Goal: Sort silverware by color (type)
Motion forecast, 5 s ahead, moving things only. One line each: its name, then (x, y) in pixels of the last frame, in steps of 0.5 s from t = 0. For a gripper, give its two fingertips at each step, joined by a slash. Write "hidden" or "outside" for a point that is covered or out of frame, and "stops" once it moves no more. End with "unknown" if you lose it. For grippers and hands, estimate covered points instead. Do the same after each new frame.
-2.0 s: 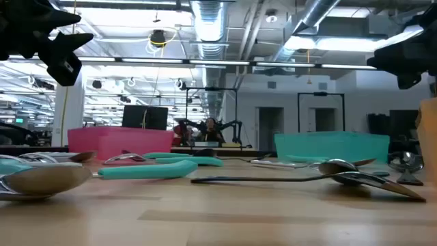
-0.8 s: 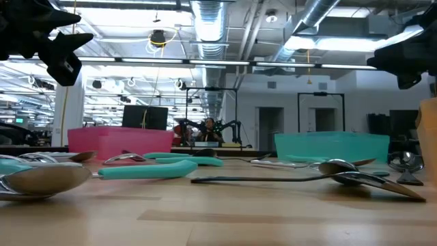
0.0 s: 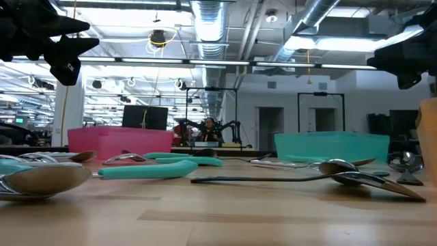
robot's left gripper: (96, 43)/(88, 30) (97, 46)/(92, 31) (106, 63)/(106, 50) (104, 67)/(106, 55) stops
robot's right gripper: (372, 58)/(366, 65) (370, 60)/(365, 65) (371, 54)/(365, 60) (363, 39)/(360, 53) outside (399, 20)/(400, 30) (426, 39)/(434, 53) (415, 81)/(426, 88) (412, 117)/(418, 123) (402, 146)/(409, 150) (404, 160)/(411, 166)

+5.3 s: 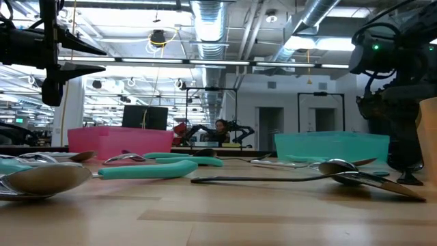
all-metal silver spoon: (407, 168) (404, 168) (401, 169) (384, 159) (378, 153) (369, 147) (378, 103) (389, 61) (408, 44) (418, 44) hidden
all-metal silver spoon: (345, 172) (345, 172) (345, 172) (343, 172) (336, 172) (325, 171) stops
teal-handled spoon: (349, 170) (349, 170) (349, 170) (345, 169) (341, 168) (335, 167) stops
robot's right gripper: (406, 163)/(411, 168) (402, 163)/(404, 164) (402, 162)/(403, 164) (391, 148)/(393, 150) (386, 137)/(387, 139) (381, 127)/(382, 129) (369, 98)/(370, 100) (383, 65)/(383, 67) (415, 51)/(414, 52) (426, 54)/(424, 55) outside

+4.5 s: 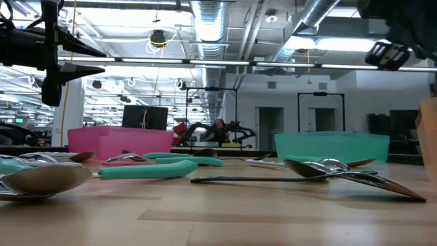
robot's right gripper: (426, 54)/(424, 55) outside outside outside outside outside outside outside outside outside outside/(436, 157)

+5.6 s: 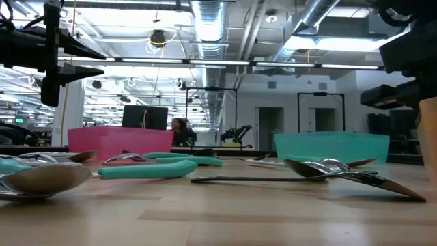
teal-handled spoon: (335, 167) (335, 167) (335, 167) (335, 167) (335, 167) (335, 167) (335, 167) (335, 167) (335, 167) (332, 167) (326, 167)
robot's right gripper: outside outside outside outside (422, 46)/(393, 59) (313, 63)/(307, 69) (327, 111)/(310, 109) (335, 139)/(314, 137) (332, 158)/(314, 156) (333, 169)/(318, 167) (326, 162)/(312, 159)

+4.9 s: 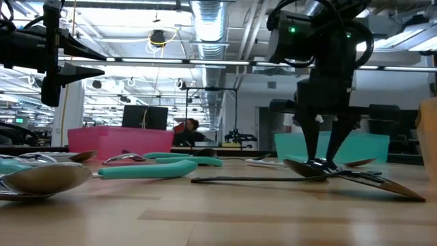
teal-handled spoon: (326, 167) (324, 166) (324, 166) (324, 166) (323, 165) (321, 164) (310, 158) (303, 145) (287, 114) (290, 99) (298, 89)
robot's right gripper: (327, 164)/(313, 161) (325, 164)/(310, 161) (323, 164)/(307, 161) (322, 173)/(307, 171) (321, 175)/(312, 174) (320, 176)/(315, 175) (306, 161)/(302, 160) (303, 148)/(302, 148) (281, 110)/(281, 110) (262, 88)/(262, 88) (280, 69)/(281, 69)

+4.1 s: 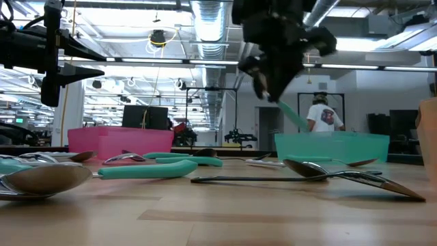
teal-handled spoon: (283, 107) (292, 97) (300, 87) (310, 83) (326, 104) (341, 123) hidden hidden hidden hidden hidden
robot's right gripper: (273, 101)/(273, 101) (266, 88)/(266, 88) (285, 65)/(285, 65) (299, 74)/(299, 74) (324, 98)/(324, 98) (341, 113)/(341, 113) (350, 126)/(350, 126) (355, 137)/(355, 137) (358, 144)/(358, 144) (363, 147)/(363, 147) (364, 147)/(365, 147)

